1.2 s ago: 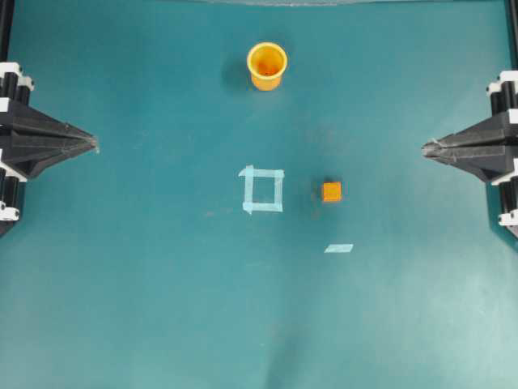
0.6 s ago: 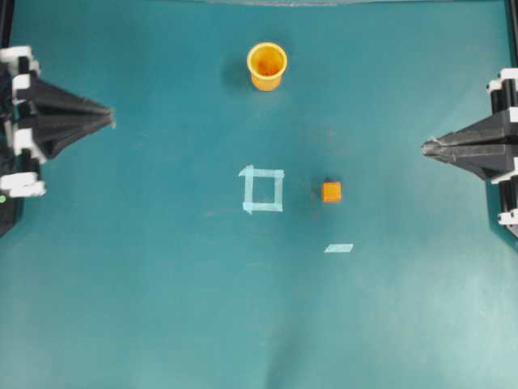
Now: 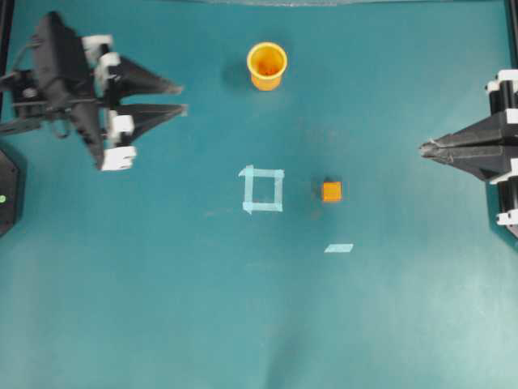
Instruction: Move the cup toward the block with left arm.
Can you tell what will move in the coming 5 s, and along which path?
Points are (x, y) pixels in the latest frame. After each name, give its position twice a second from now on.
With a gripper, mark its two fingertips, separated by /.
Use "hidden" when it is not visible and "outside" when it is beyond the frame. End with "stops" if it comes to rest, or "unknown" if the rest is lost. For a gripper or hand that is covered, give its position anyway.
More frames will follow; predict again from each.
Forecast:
orange plastic cup: (266, 66) (266, 66) (266, 66) (266, 66) (267, 65) (270, 66) (271, 68) (285, 95) (304, 125) (334, 149) (348, 170)
left gripper: (183, 88)/(187, 109) (210, 66)/(223, 111) (220, 62)/(236, 100) (242, 68)/(256, 103) (255, 58)/(268, 93) (268, 55)/(281, 90) (273, 56)/(286, 91) (286, 84)/(298, 120) (304, 116)/(315, 154) (334, 138)/(341, 177) (348, 157)/(355, 197)
right gripper: (420, 148)/(420, 154) (418, 148)/(418, 155) (418, 149)/(418, 156) (417, 149)/(417, 156) (414, 150)/(414, 156) (409, 153)/(409, 159) (407, 153)/(407, 160) stops

